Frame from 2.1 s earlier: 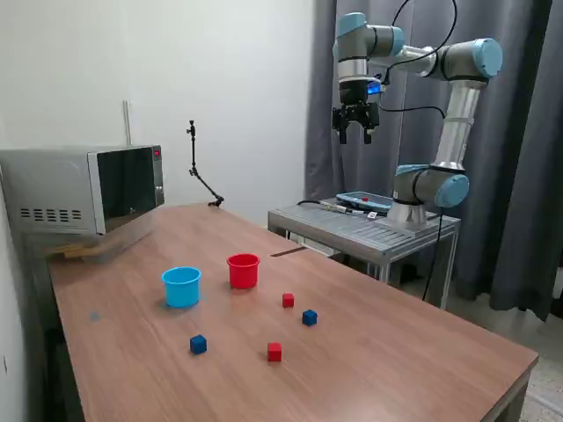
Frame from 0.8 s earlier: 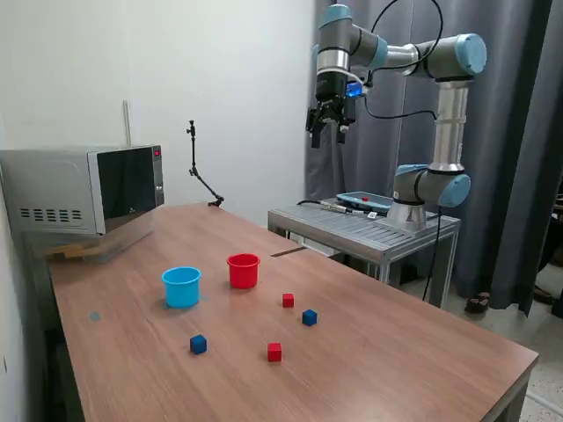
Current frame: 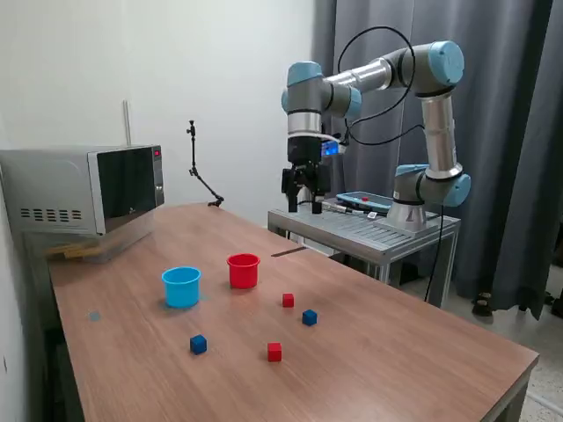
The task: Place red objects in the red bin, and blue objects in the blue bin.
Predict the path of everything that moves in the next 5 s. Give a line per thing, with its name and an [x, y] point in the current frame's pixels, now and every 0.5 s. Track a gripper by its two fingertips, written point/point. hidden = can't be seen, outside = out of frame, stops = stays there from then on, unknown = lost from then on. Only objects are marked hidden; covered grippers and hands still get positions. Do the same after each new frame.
gripper: [294, 212]/[317, 213] [307, 243]/[332, 247] [316, 257]/[348, 260] [316, 277]/[348, 280] [309, 291]/[340, 296] [305, 299]/[335, 306] [305, 303]/[336, 311] [302, 306]/[332, 315] [302, 310]/[332, 319] [310, 317]/[321, 320] [313, 320]/[313, 320]

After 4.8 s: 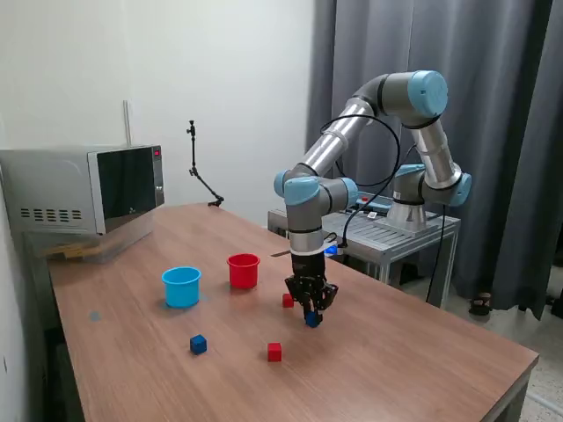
blue cube: [312, 319] [308, 317] [280, 292] [246, 266] [215, 245] [200, 241] [194, 249] [189, 258] [186, 263] hidden hidden
gripper: [314, 320]/[314, 320] [310, 318]/[310, 318] [282, 295]/[282, 295] [248, 269]/[248, 269] [214, 246]/[214, 246] [198, 242]/[198, 242] [190, 248]/[190, 248] [190, 260]/[190, 260] [185, 267]/[185, 267] [183, 261]/[187, 268] [181, 255]/[187, 267]

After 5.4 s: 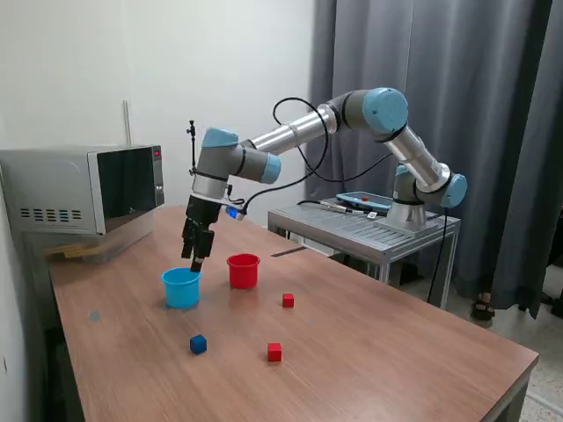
blue cube: [198, 345] [198, 345] [198, 345] [198, 345] [198, 345] [198, 345] [198, 345] [198, 345] [199, 345] [198, 339] [195, 307]
gripper: [186, 258]/[195, 271] [205, 273]/[223, 286] [202, 293]/[221, 307] [194, 310]/[213, 325] [197, 321]/[217, 337] [199, 327]/[223, 342] [197, 329]/[221, 344] [192, 331]/[216, 347] [204, 348]/[204, 348] [201, 346]/[201, 346] [197, 310]/[197, 310]

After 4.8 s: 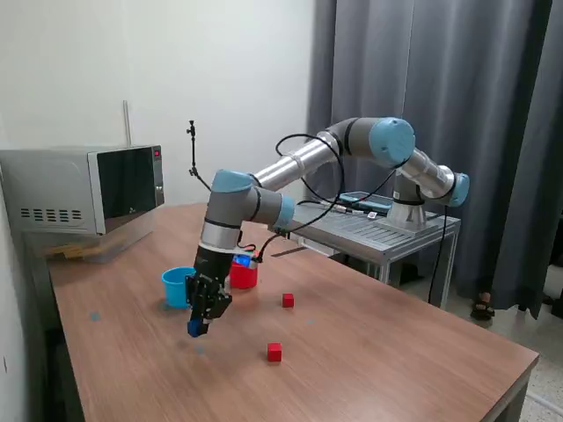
blue cube: [195, 328] [195, 276] [191, 264] [186, 261] [185, 261] [186, 264] hidden hidden hidden hidden hidden
gripper: [198, 331]/[198, 331] [198, 280]/[198, 280] [194, 267]/[194, 267] [183, 259]/[183, 259] [186, 264]/[186, 264] [187, 267]/[187, 267] [183, 255]/[187, 266] [197, 244]/[200, 254] [241, 243]/[249, 254] [277, 250]/[289, 262] [292, 265]/[301, 277]

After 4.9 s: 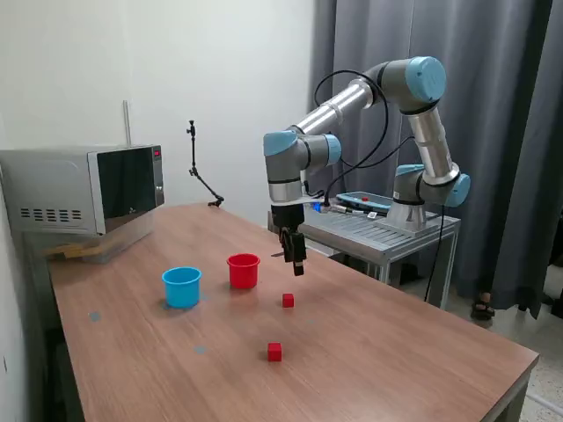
red cube: [288, 300] [288, 300] [288, 300] [288, 300] [288, 300] [288, 300] [288, 300] [287, 300] [287, 300] [285, 289] [274, 257]
gripper: [290, 262]/[299, 275] [300, 272]/[307, 286] [301, 277]/[308, 290] [296, 277]/[305, 290] [291, 279]/[300, 291] [288, 283]/[297, 297] [286, 289]/[295, 304] [284, 291]/[293, 306] [287, 303]/[287, 303] [285, 298]/[285, 298] [271, 254]/[271, 254]

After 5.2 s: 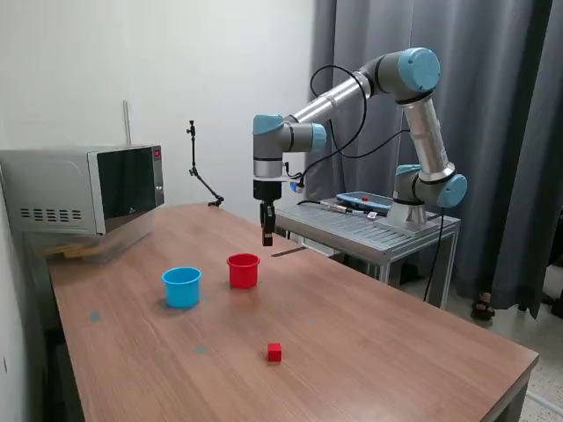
red cube: [267, 240] [262, 236] [250, 238] [243, 245] [244, 253] [244, 257] hidden hidden hidden hidden hidden
gripper: [267, 243]/[267, 243] [261, 239]/[261, 239] [248, 240]/[248, 240] [242, 248]/[242, 248] [244, 253]/[244, 253] [244, 243]/[243, 254] [251, 248]/[254, 259] [272, 252]/[277, 264] [293, 252]/[289, 265] [321, 252]/[319, 268] [331, 277]/[332, 296]

